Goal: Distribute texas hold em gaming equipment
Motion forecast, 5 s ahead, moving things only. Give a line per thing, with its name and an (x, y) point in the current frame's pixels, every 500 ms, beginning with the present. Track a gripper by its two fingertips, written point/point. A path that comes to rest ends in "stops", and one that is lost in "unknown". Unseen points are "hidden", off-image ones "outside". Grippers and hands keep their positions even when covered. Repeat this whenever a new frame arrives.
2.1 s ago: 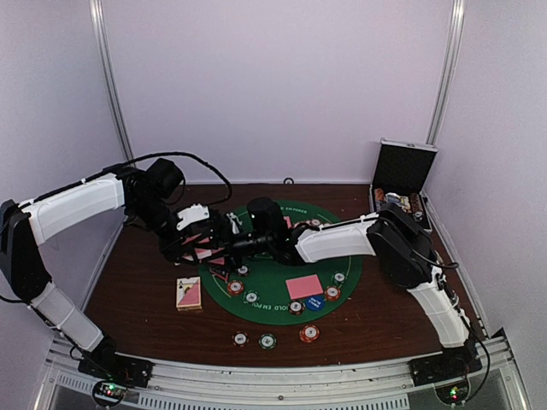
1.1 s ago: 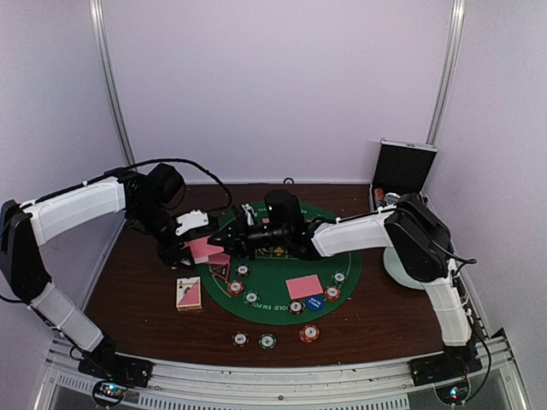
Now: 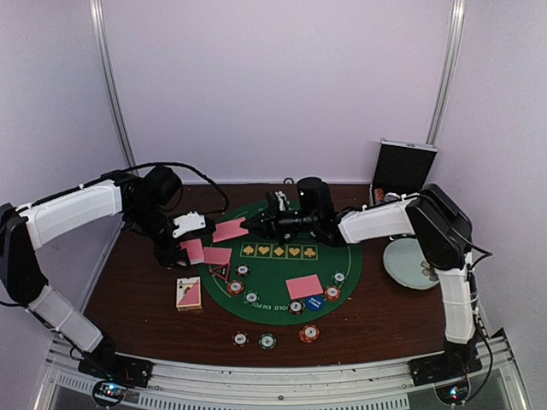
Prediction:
red-backed playing card: (229, 230) (219, 237) (215, 249) (216, 253) stops
red-backed playing card: (191, 249) (191, 249) (191, 249) (192, 249) (192, 248) (193, 246) (194, 244) (195, 244) (198, 245) (203, 245) (206, 244)
robot's right gripper: (241, 227)/(241, 227) (223, 235)/(223, 235) (219, 246)/(219, 247) (223, 245)/(231, 251) (225, 230)/(239, 244) (209, 247)/(223, 262) (198, 239)/(210, 256) (186, 239)/(198, 256) (189, 244)/(200, 259) (204, 239)/(213, 253) (210, 237)/(215, 246)

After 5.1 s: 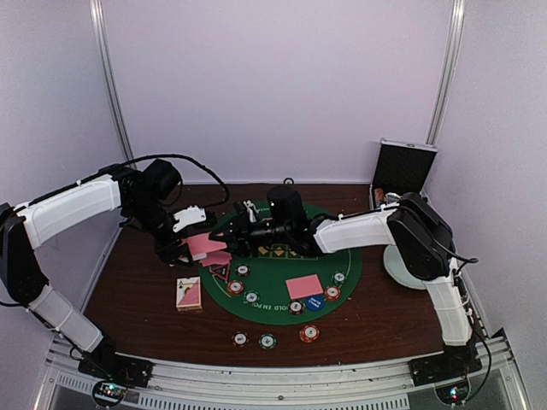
red-backed playing card: (206, 243) (212, 238) (239, 217) (269, 200) (274, 215) (276, 218) stops
robot's right gripper: (211, 237)/(215, 245) (219, 235)/(219, 236) (248, 215)/(248, 215) (275, 190)/(275, 190) (279, 211)/(279, 211) (281, 208)/(284, 210) (283, 205)/(295, 213) (291, 198)/(307, 204) (273, 272)/(291, 270) (246, 261)/(267, 265) (213, 247)/(230, 260)

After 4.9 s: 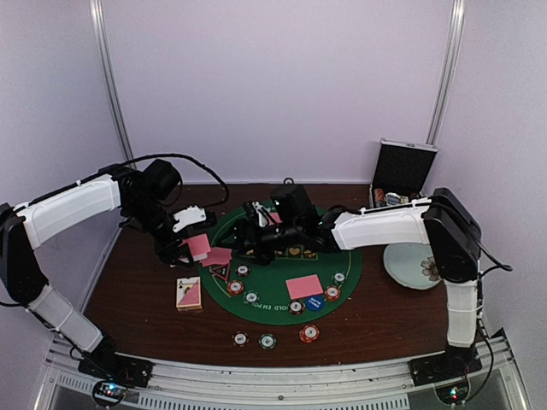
deck of red-backed cards: (194, 248) (195, 248) (195, 248) (194, 248) (193, 249) (193, 249) (181, 243) (169, 241) stops
red-backed number card with yellow pips: (197, 245) (198, 245) (199, 246) (199, 256) (198, 279) (203, 283) (203, 283) (203, 284) (203, 284) (206, 287) (212, 289)
red-backed playing card: hidden hidden hidden hidden (193, 248) (193, 247) (181, 241) (169, 239) stops
set of red poker chips: (235, 288) (235, 288) (235, 288) (235, 288) (235, 288) (235, 288) (235, 288) (242, 290) (256, 295) stops
robot's left gripper: (189, 247)/(193, 265) (189, 247)/(193, 265) (189, 247)/(193, 265) (188, 249)/(192, 267) (188, 248)/(192, 266) (188, 247)/(191, 265) (174, 241)/(179, 259) (163, 240)/(168, 258) stops
robot's right gripper: (216, 245)/(234, 258) (201, 240)/(216, 256) (187, 242)/(201, 260) (200, 244)/(210, 258) (211, 242)/(218, 254) (218, 251)/(227, 265) (207, 265)/(226, 272) (199, 284)/(221, 285) (193, 286)/(214, 286) (181, 304)/(201, 301) (203, 274)/(224, 274)

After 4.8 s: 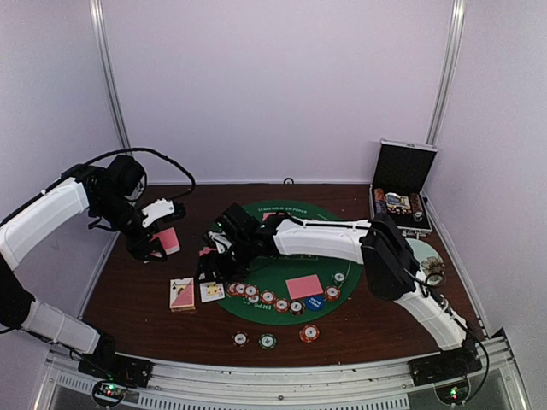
deck of red-backed cards: (166, 242) (166, 243) (166, 243) (166, 243) (166, 242) (165, 241) (167, 240) (175, 244) (182, 247) (185, 252) (185, 252)
red-backed number card with yellow pips: (212, 290) (211, 287) (211, 287) (207, 296) (196, 299) (181, 304) stops
red-backed playing card: (166, 240) (166, 241) (166, 241) (166, 241) (166, 240) (165, 239) (167, 238) (175, 242) (182, 245) (187, 249) (192, 249)
playing card box: (182, 294) (182, 294) (182, 294) (182, 294) (172, 295) (160, 296) stops
robot's left gripper: (161, 241)/(166, 259) (161, 241)/(165, 260) (161, 241)/(165, 260) (160, 242)/(165, 260) (160, 242)/(165, 260) (160, 238)/(165, 257) (163, 239)/(167, 258) (172, 243)/(175, 262) (178, 245)/(181, 264) (180, 252)/(183, 271) (181, 250)/(184, 270)
robot's right gripper: (196, 283)/(216, 282) (202, 275)/(222, 273) (205, 280)/(225, 278) (200, 293)/(220, 290) (188, 296)/(207, 294) (173, 310)/(192, 308) (198, 249)/(217, 258) (183, 242)/(197, 258) (176, 243)/(188, 259) (184, 251)/(196, 266) (194, 247)/(204, 261)

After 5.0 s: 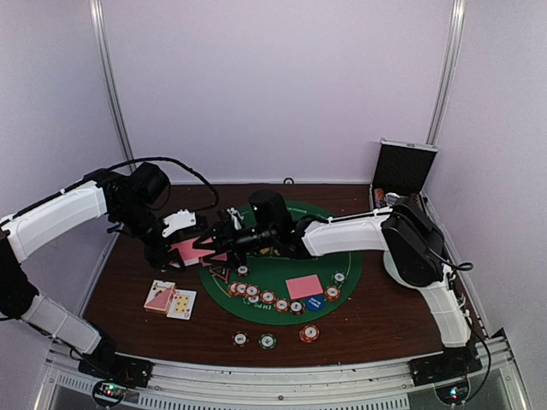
red-backed playing card: (192, 249) (195, 248) (197, 248) (224, 249) (283, 264) (299, 284) (302, 288) (302, 288) (302, 288) (303, 292) (303, 294)
blue small blind button: (315, 302) (315, 302) (315, 302) (315, 302) (315, 302) (315, 302) (315, 302) (315, 302) (315, 302) (315, 310) (315, 314)
robot's right gripper: (194, 247)/(204, 260) (196, 241)/(202, 250) (203, 251)/(204, 253) (224, 250)/(225, 250) (289, 268)/(289, 268) (303, 284)/(304, 285) (310, 280)/(324, 285) (295, 263)/(310, 267) (285, 267)/(297, 269) (293, 280)/(305, 280) (291, 273)/(302, 274)

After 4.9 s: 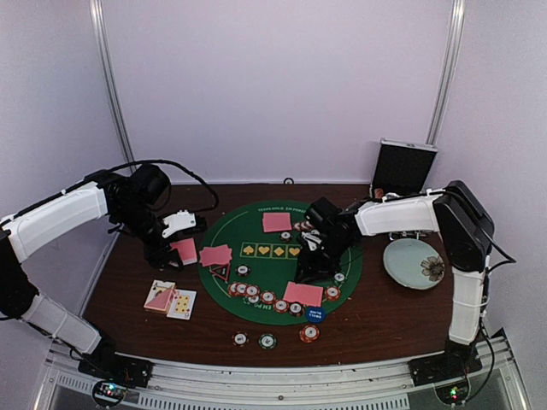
robot's right gripper: (295, 282)/(307, 282) (279, 254)/(287, 254) (286, 245)/(292, 245) (283, 236)/(288, 236) (274, 230)/(288, 233) (222, 234)/(236, 246) (198, 230)/(210, 246) (181, 239)/(192, 254) (180, 246)/(192, 260) (188, 243)/(198, 256) (196, 239)/(206, 250)

